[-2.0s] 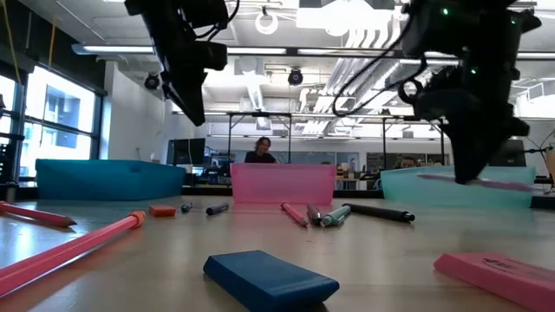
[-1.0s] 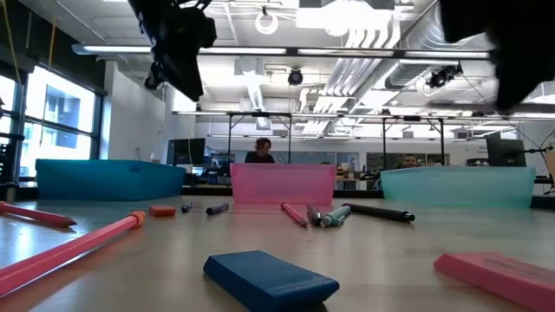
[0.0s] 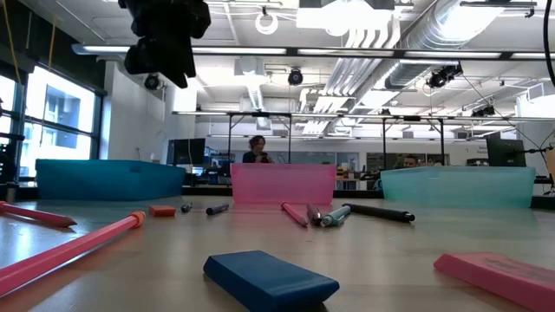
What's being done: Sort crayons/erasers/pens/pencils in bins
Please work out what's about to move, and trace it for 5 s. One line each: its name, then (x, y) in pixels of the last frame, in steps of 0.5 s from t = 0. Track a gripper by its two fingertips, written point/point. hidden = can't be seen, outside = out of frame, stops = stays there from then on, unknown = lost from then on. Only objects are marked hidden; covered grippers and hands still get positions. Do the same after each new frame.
dark pen with silver tip: (186, 207) (186, 207) (186, 207) (186, 207) (186, 207) (186, 207) (185, 207) (190, 206) (204, 185) (239, 139) (263, 116)
robot's left gripper: (186, 87)/(193, 79) (182, 102)/(190, 94) (174, 130)/(187, 122) (168, 163)/(193, 159) (167, 194)/(194, 194) (172, 206)/(199, 207) (182, 206)/(194, 206) (195, 205)/(197, 205) (208, 189)/(210, 189) (246, 127)/(248, 126) (266, 114)/(267, 113)

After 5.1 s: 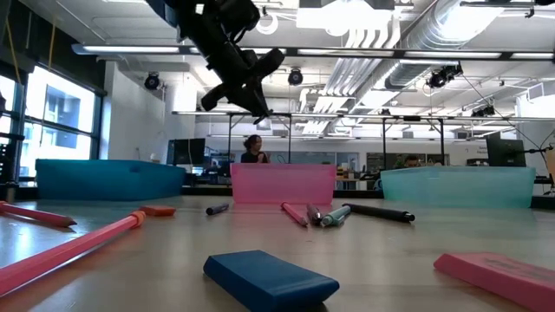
dark pen with silver tip: (263, 117) (259, 130) (269, 150) (265, 178) (271, 187) (277, 197) (279, 201) stops
robot's left gripper: (264, 114)/(265, 113) (265, 125)/(266, 124) (273, 145)/(274, 145) (270, 168)/(272, 168) (264, 179)/(265, 178) (262, 179)/(270, 177) (257, 129)/(265, 126) (232, 92)/(239, 88) (191, 94)/(198, 92) (165, 124)/(172, 124) (154, 110)/(159, 106)
robot's right gripper: outside (458, 86)/(476, 94) (431, 93)/(448, 100) (420, 95)/(436, 101) (420, 95)/(434, 101) (419, 95)/(434, 100) (410, 92)/(422, 98) (361, 69)/(368, 79) (339, 37)/(344, 50) (344, 79)/(351, 88) (362, 146)/(374, 150)

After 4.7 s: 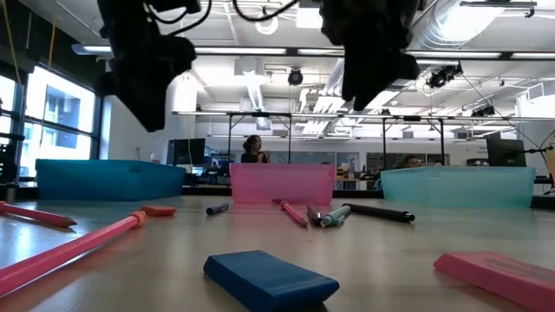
black pen: (379, 212) (379, 212) (379, 212) (379, 212) (377, 212) (375, 212) (394, 164) (431, 110) (475, 61) (523, 46) (542, 71)
robot's left gripper: (156, 131)/(162, 129) (155, 97)/(159, 93) (154, 94)/(158, 90) (155, 94)/(158, 90) (155, 94)/(158, 90) (153, 93)/(155, 89) (154, 93)/(155, 89) (155, 93)/(157, 89) (155, 94)/(160, 90) (167, 89)/(174, 80) (190, 78)/(197, 69)
robot's right gripper: (348, 103)/(357, 111) (373, 168)/(386, 170) (379, 195)/(398, 195) (382, 219)/(401, 217) (391, 223)/(400, 222) (399, 221)/(404, 220) (416, 174)/(420, 174) (423, 101)/(426, 102) (505, 68)/(508, 68) outside outside

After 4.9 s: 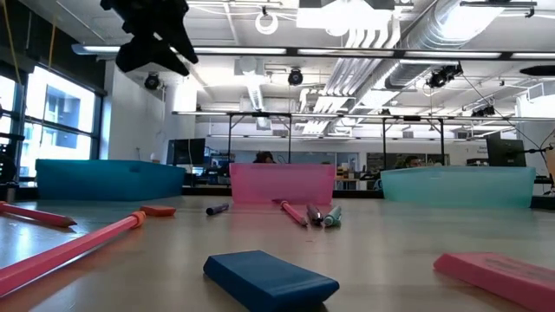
dark purple pen: (218, 209) (218, 209) (218, 209) (218, 209) (218, 209) (218, 209) (217, 209) (216, 209) (215, 209) (202, 207) (208, 200)
robot's left gripper: (189, 75)/(197, 65) (203, 98)/(212, 88) (211, 104)/(220, 93) (222, 76)/(231, 64) (216, 121)/(227, 111) (213, 155)/(225, 149) (210, 178)/(223, 174) (214, 188)/(228, 185) (215, 205)/(229, 203) (211, 210)/(217, 211) (213, 209)/(214, 209)

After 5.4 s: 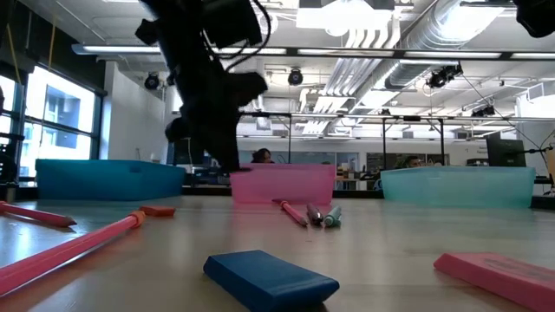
dark purple pen: (226, 171) (252, 137) (264, 121) (265, 139) (267, 162) (263, 179) (263, 192) (271, 201) stops
robot's left gripper: (235, 169)/(236, 169) (275, 112)/(276, 112) (266, 116)/(267, 116) (271, 135)/(271, 135) (272, 159)/(272, 159) (262, 170)/(263, 170) (260, 170)/(265, 169) (244, 131)/(250, 128) (214, 118)/(218, 114) (197, 136)/(201, 132) (178, 145)/(182, 142)
robot's right gripper: outside (483, 67)/(500, 86) (395, 73)/(410, 88) (378, 88)/(392, 99) (378, 94)/(391, 103) (381, 97)/(394, 105) (383, 98)/(394, 106) (374, 88)/(380, 96) (361, 50)/(363, 61) (352, 40)/(350, 50) (364, 96)/(351, 97)

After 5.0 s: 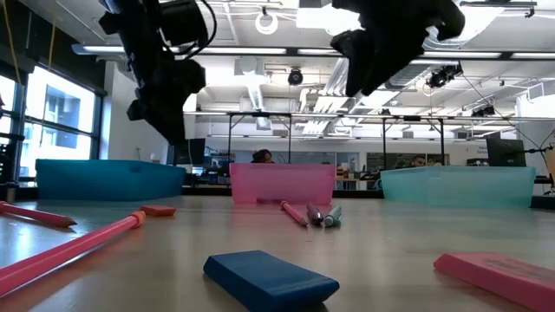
mint green pen: (332, 216) (332, 216) (332, 216) (332, 216) (332, 216) (336, 216) (341, 217) (376, 216) (373, 151) (426, 120) (480, 90)
robot's left gripper: (178, 145)/(182, 142) (171, 136)/(175, 134) (171, 136)/(175, 134) (171, 136)/(176, 134) (171, 137)/(175, 135) (171, 137)/(175, 135) (171, 137)/(175, 135) (171, 137)/(175, 135) (172, 136)/(175, 135) (173, 135)/(174, 132) (171, 132)/(170, 129)
robot's right gripper: (364, 96)/(351, 97) (353, 147)/(334, 144) (345, 180)/(323, 175) (343, 198)/(319, 193) (349, 210)/(324, 205) (366, 231)/(344, 228) (373, 233)/(367, 233) (388, 213)/(385, 213) (366, 151)/(364, 152) (372, 78)/(373, 79) (455, 73)/(456, 74)

